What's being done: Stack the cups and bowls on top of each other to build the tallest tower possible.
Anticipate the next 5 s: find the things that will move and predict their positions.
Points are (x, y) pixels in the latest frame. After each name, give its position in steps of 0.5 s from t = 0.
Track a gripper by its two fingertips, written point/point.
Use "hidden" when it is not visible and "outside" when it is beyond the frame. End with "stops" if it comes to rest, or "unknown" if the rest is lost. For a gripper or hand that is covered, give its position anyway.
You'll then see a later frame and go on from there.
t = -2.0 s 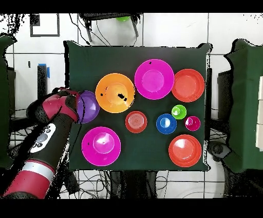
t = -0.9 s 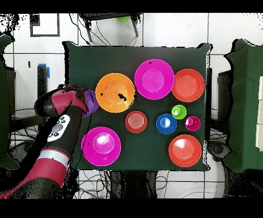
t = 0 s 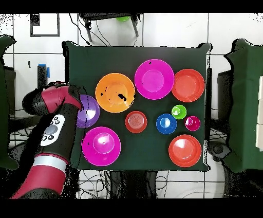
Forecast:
purple bowl: (83, 111) (83, 111) (83, 111) (83, 111) (83, 111) (84, 111) (85, 110) (85, 110) (88, 105) stops
gripper: (70, 84)/(78, 86) (67, 82)/(75, 85) (71, 89)/(78, 92) (73, 95)/(80, 97) (72, 96)/(79, 98) (74, 97)/(81, 99) (74, 97)/(81, 99) (74, 97)/(81, 99) (75, 97)/(77, 98) (75, 97)/(77, 98) (73, 97)/(75, 98)

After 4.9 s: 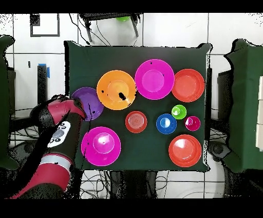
purple bowl: (87, 104) (83, 104) (80, 103) (76, 99) (72, 93) (69, 89) (73, 79) (81, 68) (87, 59) (95, 52) (100, 43)
gripper: (74, 97)/(76, 98) (69, 98)/(71, 99) (63, 99)/(65, 99) (61, 95)/(62, 96) (56, 88)/(56, 88) (54, 82)/(54, 82) (56, 72)/(56, 72) (66, 60)/(66, 60) (74, 52)/(74, 52) (79, 46)/(79, 46) (85, 37)/(85, 37)

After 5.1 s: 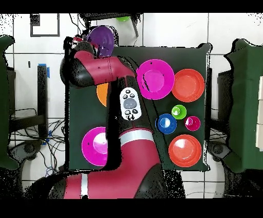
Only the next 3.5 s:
purple bowl: (101, 42) (104, 37) (96, 49) (82, 85) (65, 99) (56, 110) (60, 115) (65, 121)
gripper: (85, 34)/(85, 34) (89, 30)/(89, 30) (84, 44)/(84, 44) (70, 74)/(70, 74) (56, 86)/(56, 86) (48, 97)/(48, 97) (51, 101)/(51, 101) (56, 109)/(56, 109)

